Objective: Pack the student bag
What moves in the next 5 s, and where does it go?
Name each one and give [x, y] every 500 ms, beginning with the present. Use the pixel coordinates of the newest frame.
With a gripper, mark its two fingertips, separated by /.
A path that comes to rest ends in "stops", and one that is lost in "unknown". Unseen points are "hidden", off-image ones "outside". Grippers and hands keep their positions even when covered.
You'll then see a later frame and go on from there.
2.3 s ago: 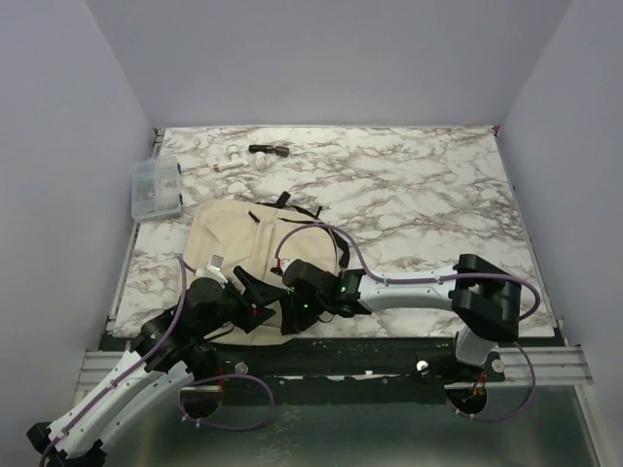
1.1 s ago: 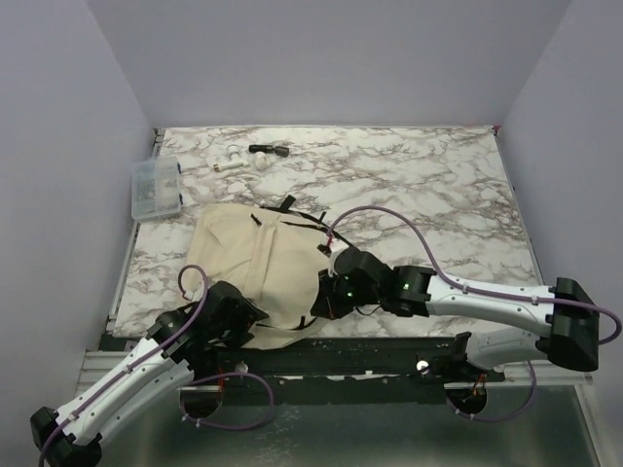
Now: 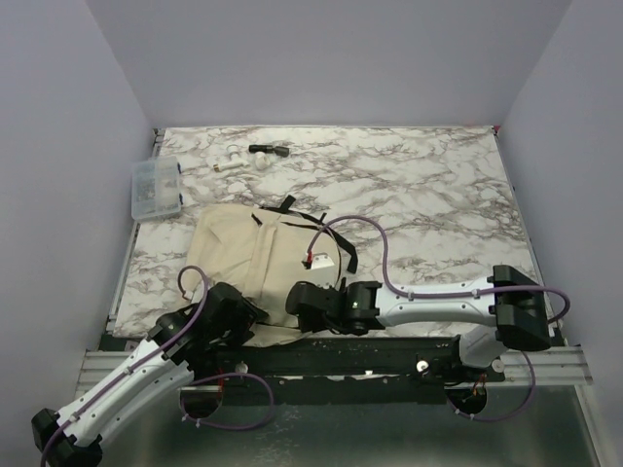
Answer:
robot's left gripper: [252, 332]/[265, 314] [253, 330]/[266, 314] [254, 330]/[268, 313] [254, 329]/[268, 313] [255, 326]/[267, 309] [265, 325]/[277, 310] [277, 340]/[283, 315] [275, 330]/[276, 326] [268, 319]/[268, 319] [262, 312]/[269, 301] [295, 295]/[315, 300]
robot's right gripper: [300, 319]/[312, 317] [293, 327]/[306, 323] [282, 327]/[296, 321] [297, 319]/[304, 315] [309, 309]/[309, 309] [312, 309]/[312, 309] [305, 312]/[305, 312] [308, 309]/[308, 309] [343, 280]/[343, 280] [328, 270]/[328, 270] [324, 278]/[324, 278]

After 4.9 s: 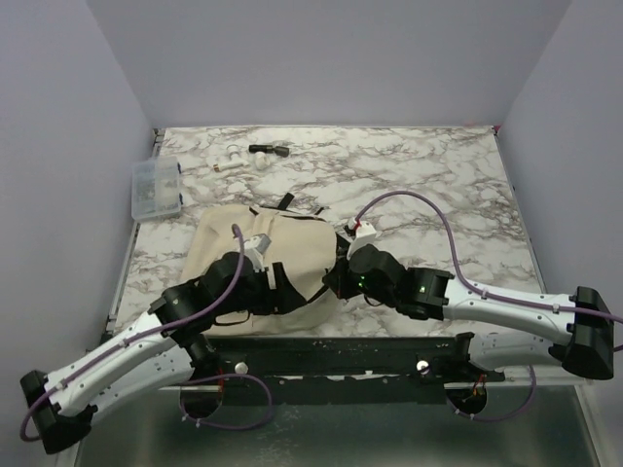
robot's left gripper: [285, 300]/[305, 300] [305, 282]/[324, 290] [320, 292]/[330, 298] [321, 302]/[321, 302] [316, 322]/[319, 324] [318, 278]/[344, 285] [327, 282]/[327, 282] [318, 296]/[318, 296] [317, 302]/[317, 302] [327, 300]/[327, 300] [334, 296]/[335, 297]
robot's right gripper: [324, 278]/[324, 278] [330, 280]/[330, 280] [333, 278]/[333, 278] [345, 253]/[345, 253] [334, 237]/[334, 237] [336, 244]/[336, 244] [336, 244]/[336, 244] [324, 236]/[324, 236] [316, 222]/[316, 222] [313, 221]/[313, 221] [325, 215]/[348, 215]

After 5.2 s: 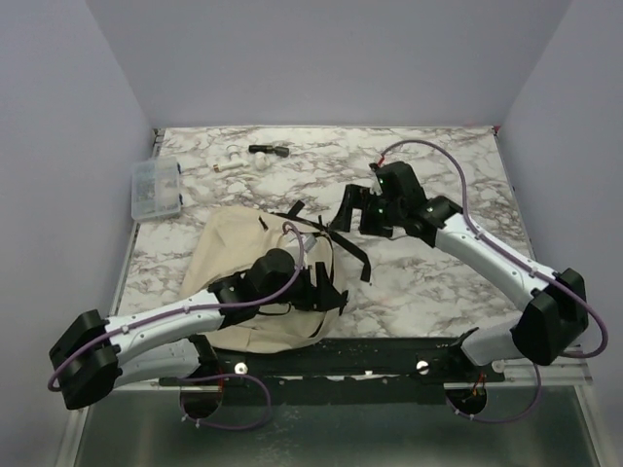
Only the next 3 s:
beige backpack: [260, 279] [262, 279] [270, 275] [333, 260] [360, 255] [383, 249] [383, 249]
robot's left gripper: [329, 299]/[346, 302] [304, 286]/[322, 297] [258, 249]/[286, 258] [252, 243]/[287, 246] [265, 257]/[296, 258] [234, 229]/[263, 236] [171, 211]/[202, 222]
robot's right gripper: [331, 228]/[359, 232] [322, 279]/[341, 283] [347, 258]/[347, 258] [400, 223]/[400, 223] [438, 226]/[447, 230] [442, 173]/[477, 187] [492, 164]/[529, 177]

